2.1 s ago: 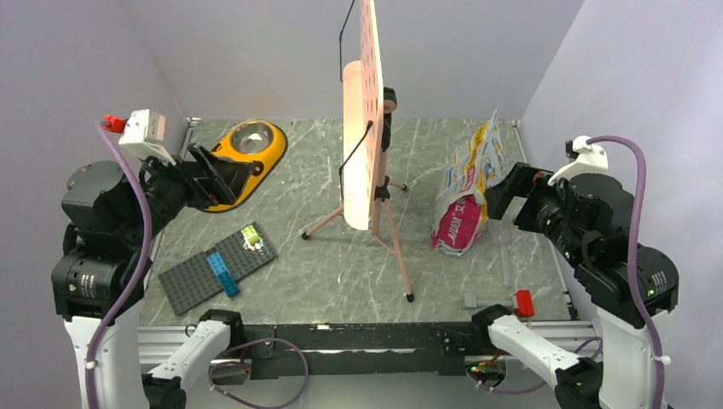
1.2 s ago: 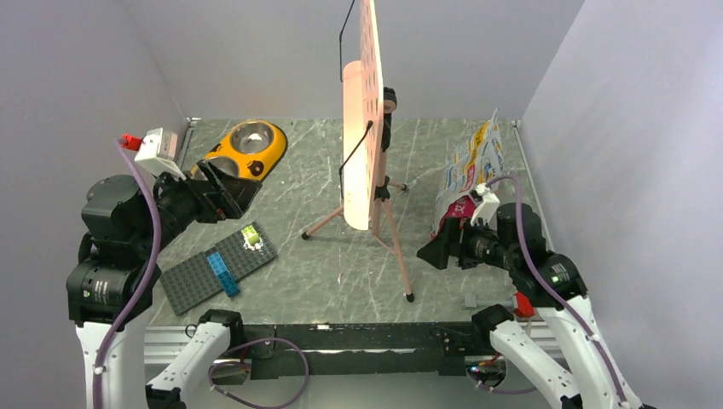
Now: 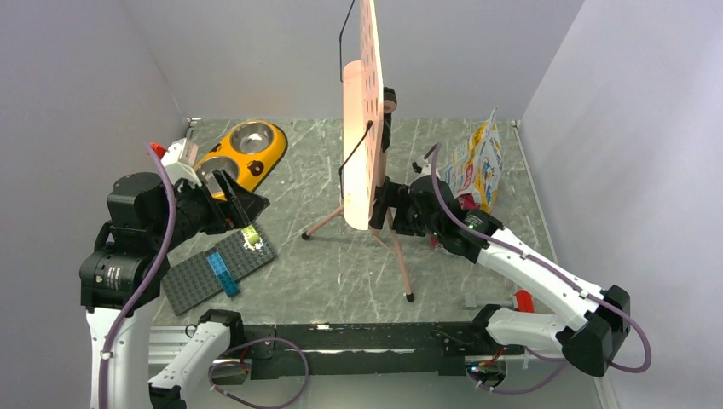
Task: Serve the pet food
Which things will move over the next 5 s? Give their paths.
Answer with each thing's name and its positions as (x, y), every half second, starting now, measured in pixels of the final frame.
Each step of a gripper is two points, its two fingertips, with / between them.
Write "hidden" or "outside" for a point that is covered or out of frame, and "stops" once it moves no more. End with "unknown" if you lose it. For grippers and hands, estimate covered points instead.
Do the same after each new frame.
pink tripod music stand: (366, 154) (366, 150) (364, 126) (358, 105) (351, 89) stops
robot's left gripper: (237, 205)/(267, 199) (245, 207)/(273, 204) (243, 207)/(272, 206) (243, 209)/(272, 208) (242, 214)/(271, 212) (239, 213)/(270, 211) (244, 218)/(272, 208) (284, 226)/(306, 215) (315, 235)/(339, 229) (306, 233)/(331, 229) (301, 231)/(325, 228)
robot's right gripper: (365, 217)/(394, 223) (354, 202)/(383, 208) (351, 171)/(379, 178) (348, 145)/(374, 153) (342, 116)/(366, 125) (341, 119)/(366, 129) (371, 154)/(402, 157) (431, 157)/(468, 162) (470, 156)/(502, 169) (470, 177)/(477, 180) (457, 178)/(469, 181)

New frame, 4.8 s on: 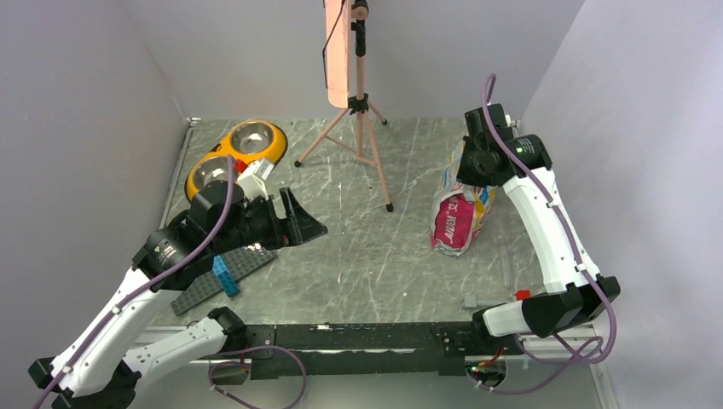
colourful pet food bag: (464, 192) (465, 192) (463, 192) (451, 195) (444, 192) stops
clear plastic scoop: (505, 251) (505, 251) (505, 251) (505, 251) (505, 251) (505, 251) (505, 251) (505, 251) (503, 243) (470, 227) (425, 208)
robot's left gripper: (302, 232)/(326, 228) (292, 229)/(318, 226) (255, 211)/(288, 217) (269, 199)/(302, 213) (267, 192)/(301, 209) (274, 195)/(306, 213) (269, 198)/(301, 217) (261, 199)/(294, 218) (257, 199)/(292, 216) (274, 193)/(307, 207) (292, 184)/(320, 197)
robot's right gripper: (463, 181)/(464, 181) (456, 174)/(479, 179) (464, 179)/(465, 179) (433, 183)/(433, 183) (446, 186)/(446, 186) (442, 152)/(468, 159) (526, 205)/(548, 221) (498, 237)/(515, 254) (502, 242)/(505, 245) (527, 190)/(527, 190) (496, 89)/(496, 89)

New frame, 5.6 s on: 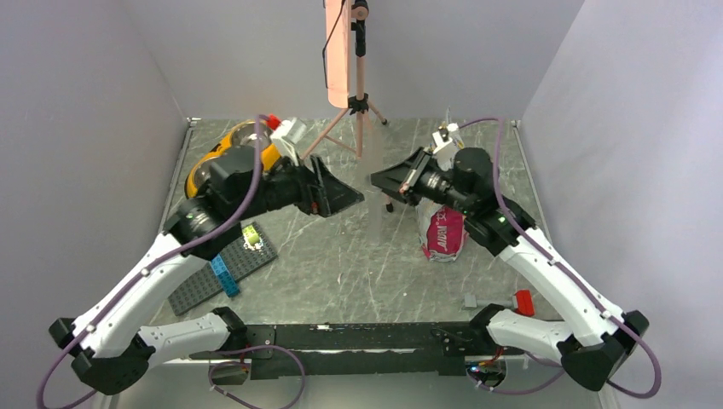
clear plastic scoop: (375, 186) (355, 181) (338, 189) (319, 216) (327, 244) (333, 256) stops
robot's left gripper: (342, 189)/(362, 195) (341, 230)/(361, 232) (344, 236)/(348, 237) (319, 241)/(325, 241) (322, 265)/(327, 265) (329, 276)/(333, 276) (328, 278)/(332, 278) (321, 276)/(330, 276) (313, 263)/(331, 264) (310, 254)/(327, 255) (322, 215)/(338, 222)
robot's right gripper: (369, 177)/(369, 177) (346, 186)/(346, 186) (339, 196)/(339, 196) (345, 205)/(360, 216) (409, 199)/(438, 203) (473, 166)/(505, 176) (480, 158)/(512, 168) (488, 161)/(520, 173) (484, 157)/(516, 168) (476, 148)/(493, 155) (459, 158)/(461, 158)

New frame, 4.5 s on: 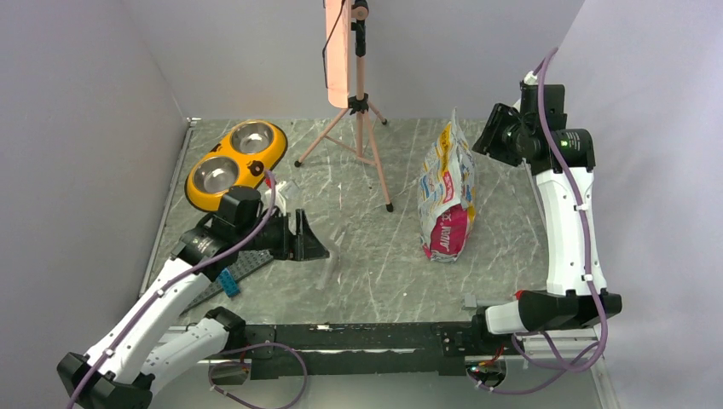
colourful pet food bag: (446, 192) (446, 192) (443, 193) (437, 199) (420, 221) (419, 224) stops
robot's left gripper: (310, 252)/(328, 253) (326, 214)/(342, 221) (347, 203)/(367, 212) (344, 197)/(366, 203) (370, 212)/(391, 212) (378, 231)/(403, 227) (378, 228)/(407, 219) (388, 226)/(400, 221) (379, 229)/(379, 229) (371, 231)/(371, 231) (370, 231)/(370, 231)
robot's right gripper: (474, 147)/(489, 153) (459, 158)/(460, 158) (442, 168)/(445, 168) (434, 178)/(434, 178) (416, 212)/(416, 212) (405, 219)/(405, 219) (402, 221)/(402, 221) (403, 223)/(403, 223) (424, 211)/(424, 211) (396, 209)/(417, 203) (407, 210)/(407, 210)

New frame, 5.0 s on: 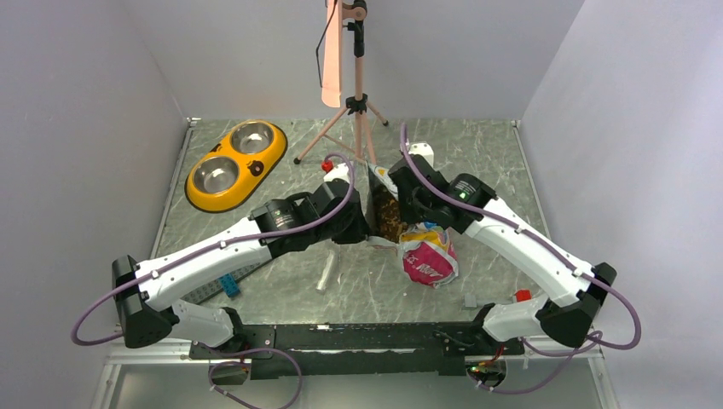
colourful pet food bag: (416, 228) (415, 227) (431, 221) (440, 232) (428, 238) (424, 240) (417, 244) stops
robot's left gripper: (370, 231)/(370, 231) (370, 230)/(370, 230) (410, 210)/(410, 210) (385, 228)/(386, 228) (353, 220)/(383, 219) (356, 225)/(356, 225) (323, 231)/(348, 231) (305, 259)/(327, 258) (314, 259)/(339, 267) (335, 264)/(340, 266) (323, 266)/(328, 266)
robot's right gripper: (406, 211)/(406, 211) (414, 207)/(414, 207) (470, 184)/(470, 184) (438, 198)/(438, 198) (415, 214)/(415, 214) (427, 213)/(427, 213) stops

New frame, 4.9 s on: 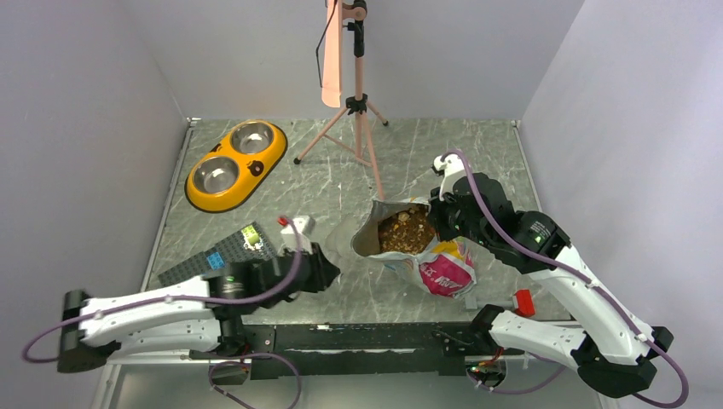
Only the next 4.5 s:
clear plastic scoop: (338, 249) (321, 252) (369, 248) (385, 243) (383, 245) (392, 243) (410, 240) (403, 241) (387, 246) (382, 247)
robot's left gripper: (331, 268)/(337, 268) (310, 278)/(314, 278) (355, 262)/(360, 260) (365, 251)/(371, 249) (362, 265)/(368, 263) (375, 262)/(381, 260) (397, 260)/(401, 259) (385, 260)/(388, 260) (370, 263)/(374, 260) (367, 261)/(371, 259)
robot's right gripper: (428, 218)/(428, 218) (427, 216)/(427, 216) (424, 218)/(424, 218) (418, 221)/(418, 221) (411, 227)/(411, 227) (410, 227)/(410, 227) (419, 232)/(419, 232) (430, 225)/(430, 225) stops

